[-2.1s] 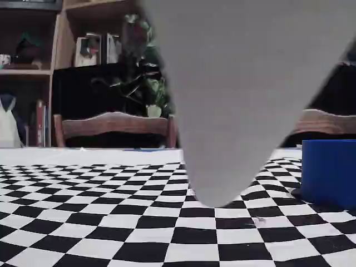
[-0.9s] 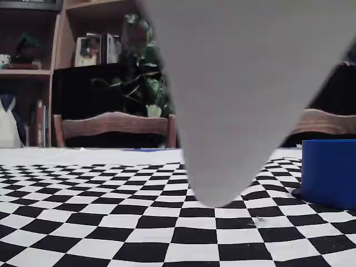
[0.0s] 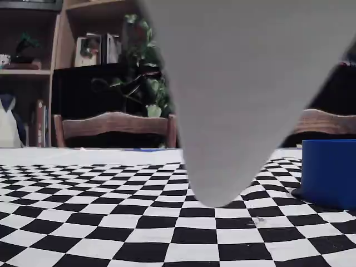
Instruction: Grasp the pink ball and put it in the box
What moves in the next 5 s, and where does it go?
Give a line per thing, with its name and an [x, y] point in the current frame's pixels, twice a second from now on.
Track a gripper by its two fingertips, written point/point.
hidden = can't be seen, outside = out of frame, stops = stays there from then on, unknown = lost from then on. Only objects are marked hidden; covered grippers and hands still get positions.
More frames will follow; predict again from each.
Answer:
white robot gripper: [210, 202]/[215, 206] [210, 202]/[215, 206] [210, 202]/[215, 206] [210, 202]/[215, 206] [210, 202]/[215, 206] [210, 202]/[215, 206] [211, 149]/[215, 152] [212, 83]/[216, 86] [212, 17]/[216, 19] outside outside

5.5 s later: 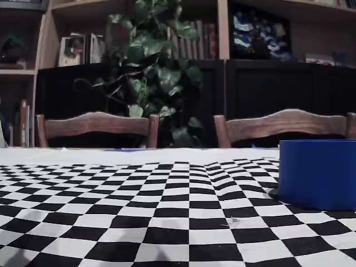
pink faceted ball: hidden hidden hidden hidden hidden hidden hidden hidden [277, 212] [240, 213] [202, 214]

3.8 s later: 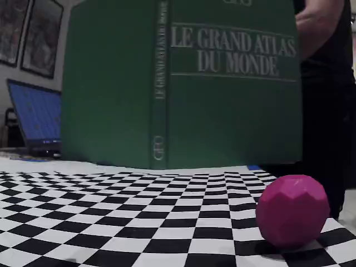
pink faceted ball: [293, 212] [255, 213] [217, 214] [194, 214] [180, 215] [166, 215] stops
white robot gripper: outside outside outside outside outside outside outside [102, 52]/[220, 49] [100, 78]/[221, 75] [98, 104]/[222, 102] [97, 129]/[224, 128]

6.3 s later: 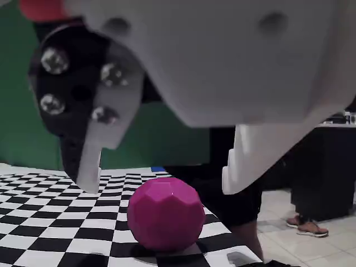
pink faceted ball: [166, 215] [166, 215] [166, 215] [166, 215] [166, 215] [166, 215] [166, 215] [166, 215] [166, 215] [168, 212] [175, 199]
white robot gripper: [93, 191]/[226, 192] [97, 191]/[225, 192] [101, 192]/[224, 192] [104, 194]/[222, 194] [108, 195]/[221, 195] [110, 199]/[220, 199] [111, 212]/[220, 212] [110, 219]/[221, 220] [110, 227]/[221, 227] [113, 231]/[221, 231] [128, 219]/[221, 218]

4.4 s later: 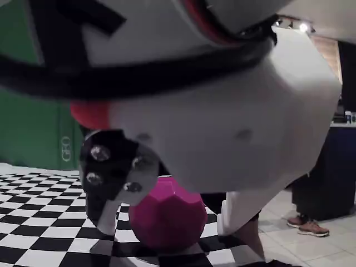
pink faceted ball: [166, 215] [174, 201] [181, 188] [185, 163] [185, 123] [184, 92] [184, 60] [184, 38] [184, 31] [184, 24] [184, 17]
white robot gripper: [110, 233]/[221, 233] [125, 222]/[221, 221] [140, 210]/[221, 209] [149, 187]/[221, 185] [149, 148]/[220, 145] [150, 116]/[218, 113] [151, 83]/[216, 81] [152, 61]/[214, 58] [153, 54]/[214, 51] [154, 47]/[213, 44] [154, 36]/[213, 34]

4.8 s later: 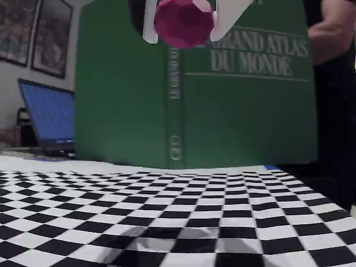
pink faceted ball: [184, 20] [184, 12] [183, 5] [183, 0] [183, 0] [184, 0] [184, 1] [184, 11] [184, 29] [185, 45] [185, 60]
white robot gripper: [154, 42]/[213, 39] [154, 28]/[213, 25] [155, 13]/[212, 10] [154, 8]/[212, 6] [154, 16]/[213, 14] [154, 21]/[214, 19] [153, 25]/[214, 22] [153, 36]/[214, 34] [153, 54]/[214, 52] [155, 69]/[214, 67] [157, 82]/[213, 80]

